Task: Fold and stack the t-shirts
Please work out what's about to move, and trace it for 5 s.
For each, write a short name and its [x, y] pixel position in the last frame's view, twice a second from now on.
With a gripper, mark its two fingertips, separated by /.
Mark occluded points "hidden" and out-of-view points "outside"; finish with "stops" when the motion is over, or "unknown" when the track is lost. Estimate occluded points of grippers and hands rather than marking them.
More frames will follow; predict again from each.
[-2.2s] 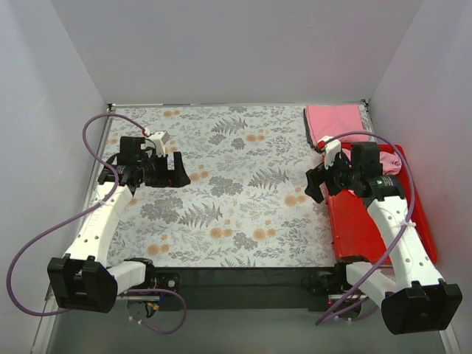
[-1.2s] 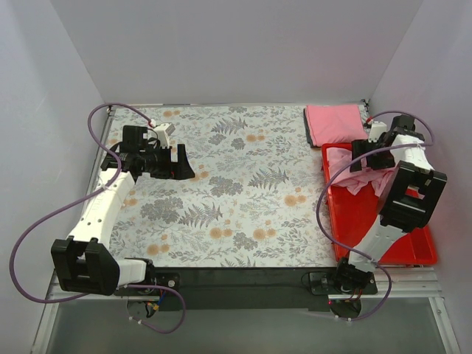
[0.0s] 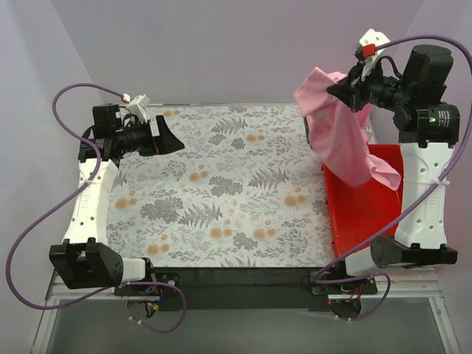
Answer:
pink t-shirt: [341, 131] [259, 159] [240, 194] [240, 194] [232, 188] [236, 204] [247, 224] [247, 224] [245, 224] [242, 222] [241, 222]
robot's left gripper: [173, 152]/[184, 134] [163, 141]/[171, 122] [195, 178]/[206, 171] [199, 188]/[211, 182] [196, 168]/[196, 168] [186, 193]/[186, 193] [176, 217]/[176, 217] [177, 206]/[177, 206] [170, 173]/[170, 173] [165, 240]/[169, 241] [190, 205]/[203, 206]
robot's right gripper: [329, 86]/[329, 86] [269, 126]/[280, 108] [278, 186]/[288, 176] [253, 191]/[263, 179] [258, 181]/[258, 181] [271, 241]/[272, 225] [283, 192]/[291, 181] [295, 193]/[297, 190] [298, 157]/[298, 157] [316, 218]/[316, 218] [312, 224]/[312, 224]

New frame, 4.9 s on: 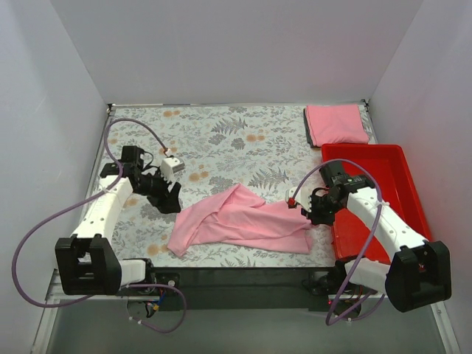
pink t-shirt: [241, 222] [240, 221] [237, 218] [236, 218] [236, 218] [235, 218] [235, 218] [236, 219] [233, 204] [238, 190] [235, 197]
robot's left gripper: [174, 208]/[186, 208] [212, 207]/[226, 209] [191, 167]/[196, 167] [184, 165]/[190, 164] [209, 206]/[212, 206] [197, 202]/[205, 201] [189, 198]/[198, 197] [196, 207]/[201, 206] [193, 179]/[193, 179] [187, 172]/[187, 172] [180, 201]/[186, 200]
robot's right gripper: [313, 223]/[313, 223] [313, 224]/[313, 224] [314, 223]/[314, 223] [314, 222]/[314, 222] [313, 220]/[313, 220] [314, 220]/[314, 220] [314, 220]/[314, 220] [314, 220]/[314, 220] [314, 212]/[314, 212] [311, 167]/[311, 167] [310, 197]/[310, 197]

